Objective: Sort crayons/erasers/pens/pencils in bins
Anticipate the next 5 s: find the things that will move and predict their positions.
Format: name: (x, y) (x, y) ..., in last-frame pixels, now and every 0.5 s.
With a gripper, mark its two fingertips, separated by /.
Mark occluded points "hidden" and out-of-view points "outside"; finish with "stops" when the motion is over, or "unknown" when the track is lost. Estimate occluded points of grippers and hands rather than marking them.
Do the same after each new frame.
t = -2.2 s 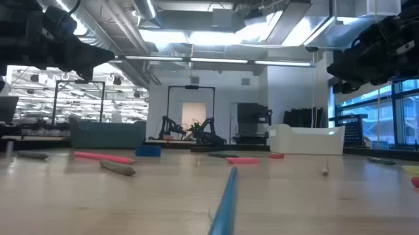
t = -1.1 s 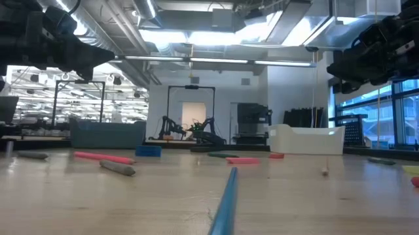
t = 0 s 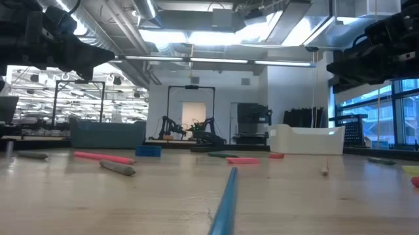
robot's left gripper: (113, 56)/(113, 56) (114, 56)/(114, 56) (115, 57)/(115, 57) (115, 57)/(115, 57) (113, 60)/(113, 60) (116, 44)/(116, 44) (124, 82)/(124, 79) (129, 81)/(128, 78) (136, 90)/(136, 87) (135, 94)/(135, 92) (132, 100)/(132, 99)
robot's right gripper: (330, 68)/(327, 69) (323, 58)/(321, 61) (310, 83)/(310, 86) (284, 88)/(283, 92) (276, 102)/(273, 103) (285, 133)/(276, 130) (267, 129)/(259, 126) (265, 129)/(258, 125) (268, 129)/(259, 127) (284, 159)/(270, 156) (284, 161)/(276, 160)

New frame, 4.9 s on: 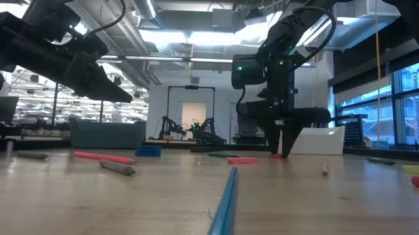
small red eraser: (276, 156) (275, 149) (270, 114) hidden hidden hidden hidden hidden hidden hidden hidden
robot's left gripper: (132, 100)/(132, 99) (132, 100)/(132, 99) (132, 100)/(132, 99) (132, 100)/(132, 100) (131, 102)/(131, 102) (131, 102)/(131, 102) (132, 101)/(131, 101) (135, 93)/(135, 92) (137, 89)/(137, 87) stops
robot's right gripper: (285, 162)/(276, 160) (279, 150)/(272, 150) (276, 114)/(273, 114) (295, 114)/(295, 114) (303, 144)/(303, 144) (302, 149)/(304, 147) (295, 114)/(295, 114) (294, 104)/(285, 106) (322, 125)/(303, 127) (348, 154)/(321, 153) (343, 175)/(323, 173)

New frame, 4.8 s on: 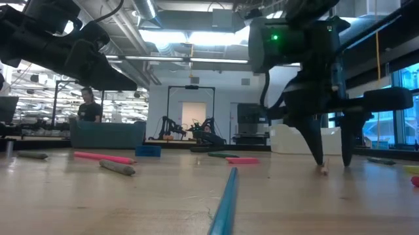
orange pencil: (325, 168) (321, 166) (306, 164) (246, 120) (186, 77) (154, 79) (132, 89) (123, 88) (110, 73) (108, 68) (108, 66)
robot's left gripper: (138, 88)/(137, 86) (138, 86)/(138, 84) (138, 86)/(138, 84) (138, 86)/(138, 84) (133, 75)/(136, 73) (117, 67)/(121, 66) (116, 63)/(120, 62) (114, 68)/(119, 68) (107, 64)/(115, 65) (110, 61)/(118, 61) (111, 60)/(115, 60)
robot's right gripper: (347, 169)/(321, 167) (332, 175)/(323, 174) (328, 173)/(322, 172) (265, 139)/(262, 139) (188, 85)/(189, 85) (148, 80)/(149, 80) (134, 95)/(135, 96) (125, 94)/(126, 94) (114, 76)/(116, 76) (108, 71)/(109, 72) (112, 73)/(114, 73)

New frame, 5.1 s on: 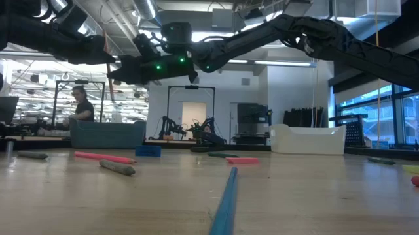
orange pencil: (108, 65) (105, 53) (107, 47) (114, 77) (109, 101) (111, 114) hidden hidden hidden hidden hidden
robot's left gripper: (111, 60)/(115, 60) (112, 53)/(112, 53) (114, 44)/(114, 44) (122, 77)/(123, 77) (118, 98)/(118, 99) (112, 122)/(112, 122) (110, 132)/(111, 133) (108, 134)/(110, 136) (121, 112)/(123, 115) (125, 86)/(127, 88) (130, 79)/(133, 81)
robot's right gripper: (111, 73)/(113, 73) (114, 74)/(116, 74) (135, 57)/(138, 60) (168, 36)/(168, 39) (166, 51)/(166, 51) (180, 61)/(180, 62) (179, 58)/(179, 59) (180, 63)/(181, 63) (182, 67)/(183, 68) (183, 71)/(183, 72) (179, 71)/(179, 72)

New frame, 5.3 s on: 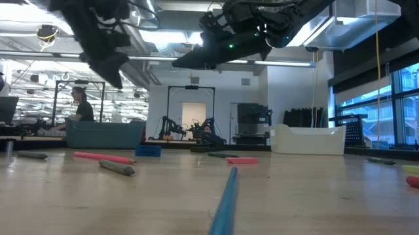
pink pencil: (104, 157) (104, 157) (104, 157) (104, 157) (104, 157) (101, 156) (99, 155) (104, 151) (114, 144) (125, 137) (172, 102)
gray crayon: (33, 155) (33, 155) (33, 155) (33, 155) (33, 155) (33, 155) (33, 155) (28, 155) (21, 156) (14, 156) (12, 156)
robot's left gripper: (117, 87)/(120, 89) (127, 107)/(130, 107) (149, 103)/(151, 101) (166, 111)/(166, 110) (181, 87)/(184, 84) (167, 59)/(169, 55) (152, 64)/(152, 61) (150, 63)/(149, 60) (149, 64)/(149, 61) (126, 84)/(123, 81) (134, 51)/(132, 48)
robot's right gripper: (173, 63)/(173, 63) (180, 82)/(180, 82) (201, 113)/(202, 113) (208, 103)/(209, 107) (190, 102)/(195, 105) (158, 97)/(167, 102) (97, 138)/(111, 138) (108, 163)/(122, 161) (122, 174)/(125, 173) (139, 140)/(141, 139) (184, 103)/(187, 103)

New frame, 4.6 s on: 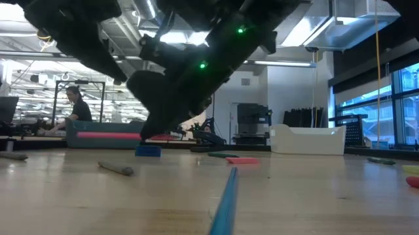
pink pencil: (127, 136) (177, 93) (198, 49) (193, 20) (194, 18) (187, 26) (152, 62) (124, 94) (111, 108) (116, 105) (112, 118)
robot's left gripper: (126, 79)/(124, 76) (139, 44)/(138, 41) (152, 45)/(153, 40) (176, 10)/outside (188, 6)/outside (186, 13)/(186, 12) (150, 60)/(151, 60) (122, 91)/(122, 91) (110, 111)/(110, 111) (131, 94)/(131, 94) (113, 118)/(113, 119)
robot's right gripper: (145, 134)/(147, 133) (193, 97)/(195, 97) (203, 46)/(205, 48) (198, 22)/(199, 25) (199, 20)/(200, 22) (197, 22)/(199, 25) (206, 66)/(215, 71) (204, 65)/(213, 71) (207, 66)/(215, 74) (210, 78)/(218, 84) (215, 80)/(223, 87)

